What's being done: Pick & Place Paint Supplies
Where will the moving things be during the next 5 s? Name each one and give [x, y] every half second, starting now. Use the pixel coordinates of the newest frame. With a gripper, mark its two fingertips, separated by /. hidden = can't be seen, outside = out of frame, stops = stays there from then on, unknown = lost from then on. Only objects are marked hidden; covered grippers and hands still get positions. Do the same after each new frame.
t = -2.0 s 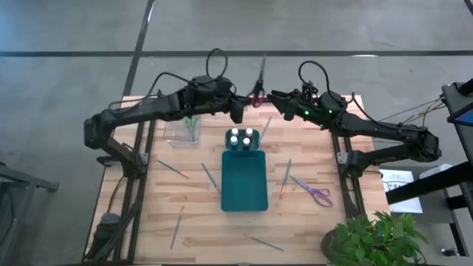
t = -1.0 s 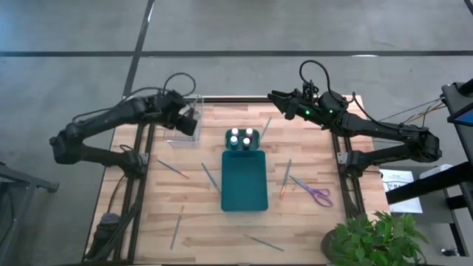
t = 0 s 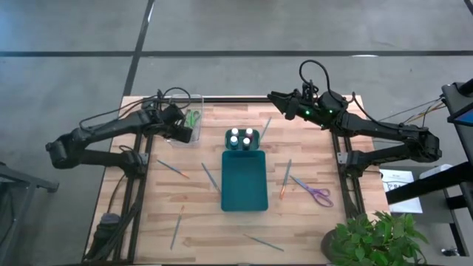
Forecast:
robot's left gripper: [177, 132]/[179, 133] [175, 131]/[180, 133] [182, 116]/[187, 118] [184, 91]/[190, 94] stops
robot's right gripper: [267, 95]/[271, 93] [267, 95]/[271, 93] [265, 105]/[267, 100] [266, 151]/[272, 147] [291, 189]/[303, 185] [303, 205]/[316, 196] [307, 211]/[319, 201] [307, 212]/[319, 203] [303, 211]/[314, 204] [310, 207]/[315, 204] [314, 204]/[314, 204]

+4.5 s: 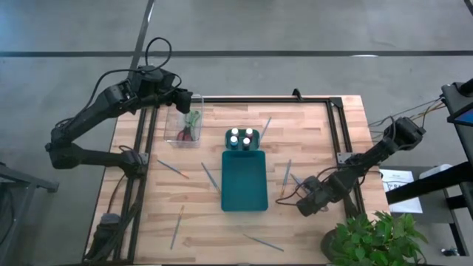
purple-handled scissors: [311, 194] [309, 191] [307, 189] [288, 170] [262, 139] [244, 115] [242, 109] [241, 103] [238, 100] [236, 100] [235, 102]
robot's left gripper: [188, 91]/[193, 94] [188, 91]/[193, 94] [189, 92]/[194, 95] [198, 95]/[201, 99] [206, 97]/[208, 103] [216, 99]/[218, 110] [233, 103]/[234, 111] [236, 103]/[237, 109] [238, 107]/[238, 112] [241, 104]/[243, 109] [245, 103]/[246, 106]
robot's right gripper: [310, 207]/[315, 204] [314, 204]/[314, 204] [306, 202]/[307, 202] [288, 187]/[288, 187] [262, 155]/[262, 155] [244, 131]/[244, 131] [241, 123]/[241, 123] [238, 121]/[239, 121] [235, 116]/[235, 116] stops

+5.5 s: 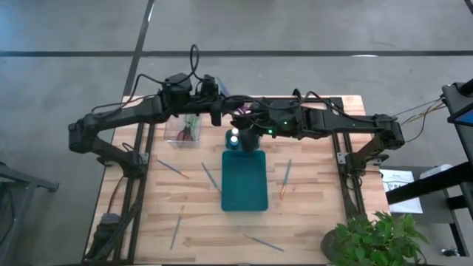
purple-handled scissors: [233, 102] [228, 102] [198, 102] [181, 120] [183, 128] stops
robot's left gripper: [244, 104]/[244, 104] [236, 100]/[237, 101] [199, 96]/[200, 97] [187, 111]/[189, 111] [185, 116]/[186, 116] [183, 121]/[185, 122] [181, 112]/[189, 117] [184, 86]/[193, 91] [182, 82]/[191, 87] [184, 84]/[192, 89] [185, 85]/[193, 90]
robot's right gripper: [231, 122]/[233, 119] [229, 127]/[234, 116] [239, 137]/[244, 126] [240, 140]/[245, 130] [241, 142]/[246, 131] [241, 140]/[246, 130] [242, 140]/[248, 130] [261, 148]/[271, 141] [279, 183]/[292, 181] [278, 193]/[290, 194] [281, 194]/[290, 195]

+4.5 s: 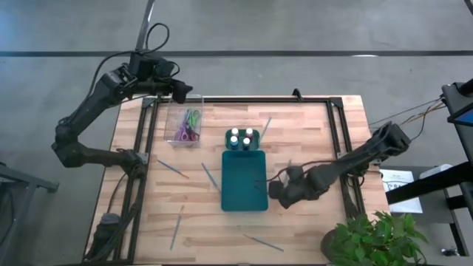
blue paintbrush with orange tip: [285, 179] [285, 179] [285, 179] [286, 179] [286, 179] [286, 179] [284, 178] [278, 177] [266, 176] [253, 175] [246, 181]
robot's right gripper: [278, 193]/[290, 194] [281, 194]/[290, 195] [281, 193]/[285, 193] [278, 195]/[282, 196] [282, 196]/[286, 196] [282, 198]/[286, 199] [283, 197]/[283, 197] [279, 196]/[279, 196] [255, 192]/[255, 192] [250, 198]/[250, 198] [246, 194]/[246, 194]

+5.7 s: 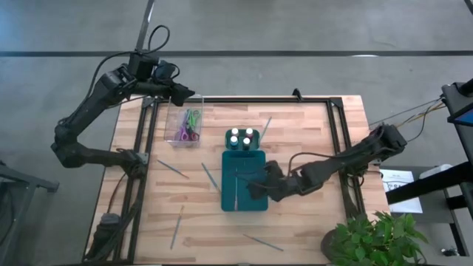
thin blue paintbrush: [264, 132] [264, 132] [264, 132] [264, 132] [264, 132] [264, 132] [264, 132] [265, 132] [269, 134] [273, 136] [273, 136]
robot's right gripper: [245, 185]/[252, 184] [269, 150]/[277, 152] [274, 123]/[280, 118] [273, 131]/[270, 122] [268, 127]/[264, 120] [270, 125]/[268, 118] [268, 129]/[265, 122] [270, 133]/[267, 127] [275, 137]/[272, 130] stops

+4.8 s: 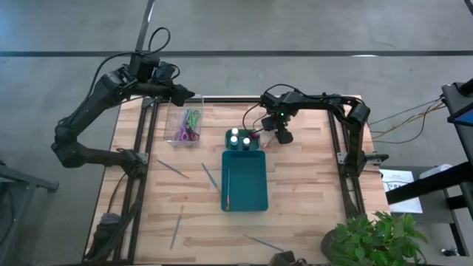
thin blue paintbrush: [274, 136] [272, 135] [271, 135] [273, 135] [277, 135] [279, 135] [279, 136] [279, 136] [262, 157] [248, 175] [244, 182]
red paint bottle with white cap: [254, 135] [255, 136] [256, 136] [256, 135] [253, 138] [251, 141] stops
robot's right gripper: [276, 137]/[274, 130] [276, 136]/[275, 134] [276, 137]/[276, 137] [279, 134]/[278, 134] [281, 135]/[281, 135] [287, 139]/[287, 139] [287, 135]/[287, 135] [281, 135]/[281, 135] [265, 155]/[265, 155] [250, 176]/[250, 176] [250, 180]/[250, 180]

